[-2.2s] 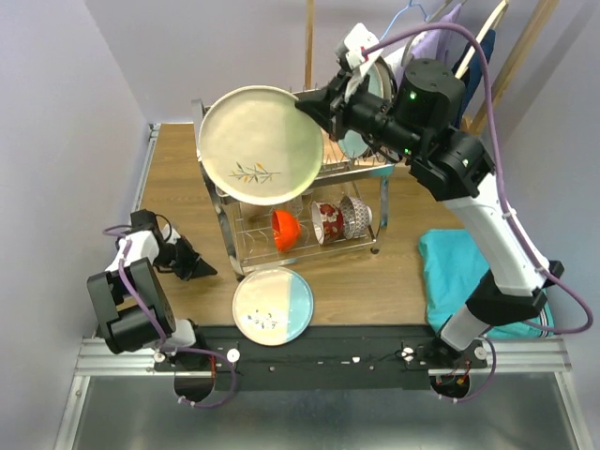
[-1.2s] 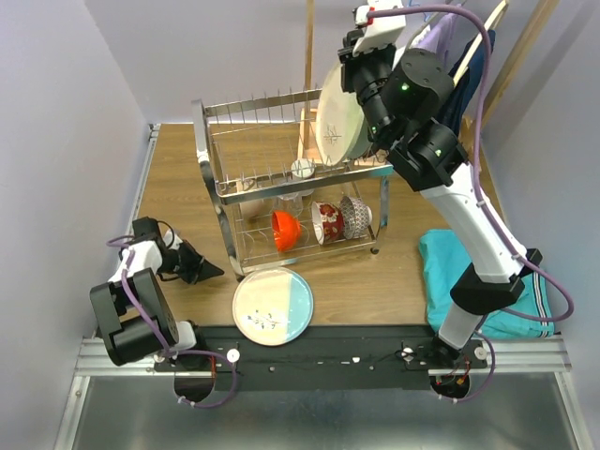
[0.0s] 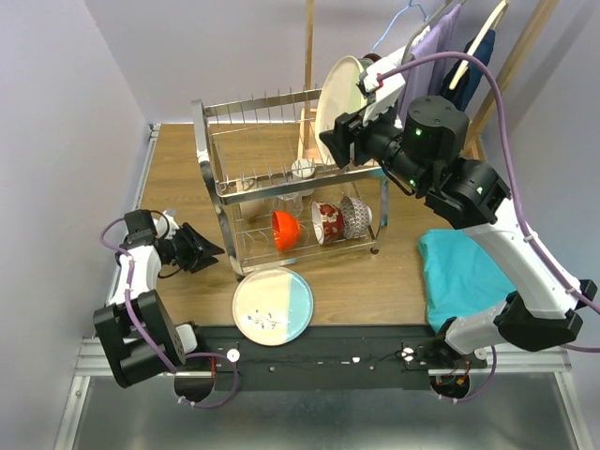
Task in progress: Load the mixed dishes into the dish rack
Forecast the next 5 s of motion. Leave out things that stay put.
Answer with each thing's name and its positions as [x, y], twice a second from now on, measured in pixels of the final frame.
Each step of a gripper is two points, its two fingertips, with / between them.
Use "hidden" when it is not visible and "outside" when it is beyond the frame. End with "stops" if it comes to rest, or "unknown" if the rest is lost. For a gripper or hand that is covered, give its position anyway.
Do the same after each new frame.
cream and green plate: [339, 111] [340, 111] [340, 111] [333, 109] [329, 101] [333, 78] [353, 66] [364, 74] [355, 94] [348, 100] [349, 101]
robot's right gripper: [322, 133]/[346, 117] [333, 112]/[360, 97] [347, 129]/[372, 115] [344, 122]/[344, 121] [344, 111]/[348, 110] [347, 85]/[351, 84] [390, 69]/[395, 68] [381, 80]/[385, 79] [376, 94]/[380, 94] [354, 105]/[367, 103] [360, 130]/[399, 115]

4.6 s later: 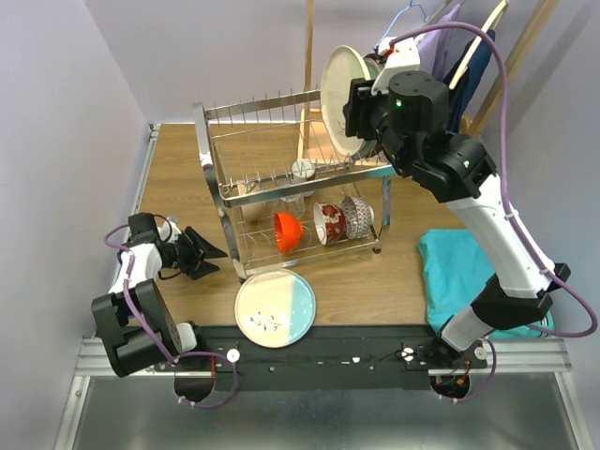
cream and blue plate: [275, 307] [275, 307] [275, 307] [275, 307] [275, 307] [275, 307] [275, 307] [275, 307] [279, 300] [272, 274] [269, 284]
robot's left gripper: [218, 266]/[225, 254] [224, 271]/[234, 258] [230, 280]/[242, 268] [212, 269]/[212, 268] [200, 266]/[200, 266] [212, 279]/[212, 279] [220, 293]/[226, 283] [230, 304]/[240, 291] [238, 303]/[241, 298] [247, 301]/[247, 301] [238, 309]/[238, 309]
robot's right gripper: [345, 107]/[369, 104] [368, 157]/[406, 135] [333, 262]/[346, 233] [309, 292]/[321, 283] [248, 280]/[248, 280] [242, 273]/[242, 273] [229, 257]/[229, 257] [271, 283]/[283, 272] [306, 307]/[321, 310] [301, 300]/[314, 307] [307, 299]/[321, 308]

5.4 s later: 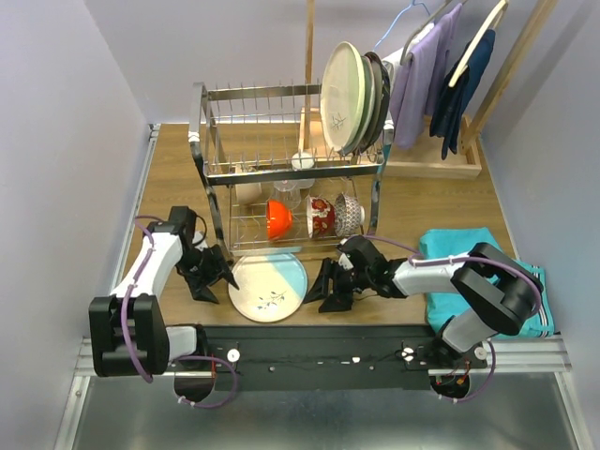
cream and blue plate: [267, 285] [268, 285] [274, 282] [274, 264] [273, 292] [282, 305] [287, 302] [289, 291] [292, 279] [299, 279] [303, 278]
robot's left gripper: [218, 300]/[237, 288] [215, 288]/[228, 276] [238, 288]/[241, 284] [245, 287]/[245, 287] [240, 312]/[240, 312] [252, 325]/[252, 325] [257, 336]/[257, 336] [261, 335]/[261, 334] [266, 310]/[274, 290] [269, 305]/[275, 279] [264, 295]/[269, 285]
robot's right gripper: [306, 298]/[320, 307] [303, 297]/[318, 305] [306, 293]/[322, 303] [315, 288]/[330, 300] [318, 287]/[332, 300] [312, 289]/[325, 300] [313, 290]/[324, 299] [322, 296]/[322, 296] [318, 252]/[318, 252] [327, 250]/[327, 250] [345, 269]/[345, 269]

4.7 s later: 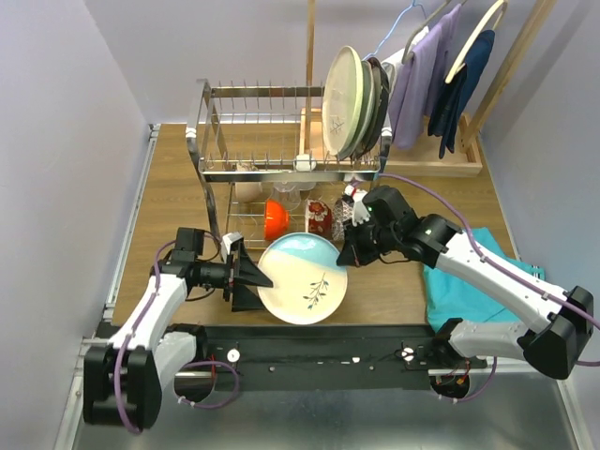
cream and blue plate: [302, 278] [301, 277] [291, 271] [283, 264] [282, 258] [287, 263] [286, 261] [282, 254] [290, 256] [311, 265] [318, 240]
robot's left gripper: [268, 302]/[273, 282] [262, 297]/[268, 290] [252, 286]/[258, 286] [243, 263]/[243, 263] [244, 245]/[244, 245] [252, 242]/[252, 242] [249, 257]/[249, 257] [247, 251]/[247, 251] [264, 274]/[264, 274] [261, 274]/[271, 279] [245, 263]/[259, 292]
robot's right gripper: [338, 261]/[338, 261] [344, 271]/[344, 271] [335, 274]/[335, 274] [323, 274]/[323, 274] [319, 280]/[319, 280] [322, 286]/[322, 286] [324, 287]/[324, 287] [317, 268]/[317, 268] [301, 248]/[306, 249] [316, 254]/[318, 253] [332, 236]/[333, 232]

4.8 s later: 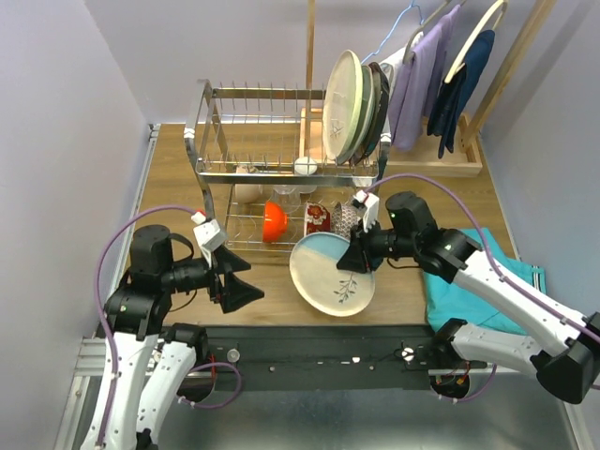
cream and blue plate: [332, 274] [298, 189] [263, 105] [256, 101] [261, 93] [311, 74] [321, 80] [318, 92] [321, 98] stops
robot's left gripper: [252, 267]/[265, 292] [229, 236]/[249, 270] [141, 172]/[189, 188] [108, 152]/[146, 148] [130, 179]/[130, 179] [189, 197]/[189, 197] [207, 197]/[207, 197] [197, 202]/[208, 201] [195, 202]/[206, 200] [191, 204]/[203, 201] [190, 204]/[201, 201]
robot's right gripper: [337, 264]/[340, 262] [320, 217]/[320, 211] [280, 105]/[283, 100] [242, 91]/[247, 86] [272, 104]/[279, 102] [315, 93]/[323, 92] [331, 89]/[338, 88] [320, 101]/[327, 101] [325, 104]/[331, 104] [324, 98]/[330, 98] [318, 102]/[324, 101]

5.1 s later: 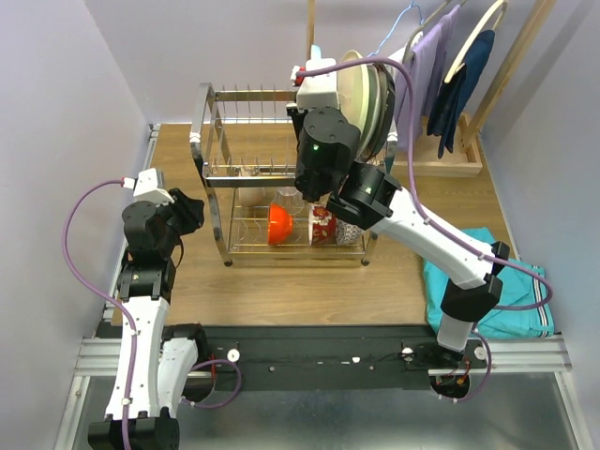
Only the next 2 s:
robot's left gripper: [190, 204]/[201, 201] [187, 204]/[200, 200] [162, 185]/[195, 176] [119, 156]/[162, 149] [93, 166]/[136, 156]
robot's right gripper: [318, 103]/[325, 103] [309, 114]/[325, 113] [308, 80]/[360, 67] [500, 3]/[553, 19] [468, 160]/[504, 166]

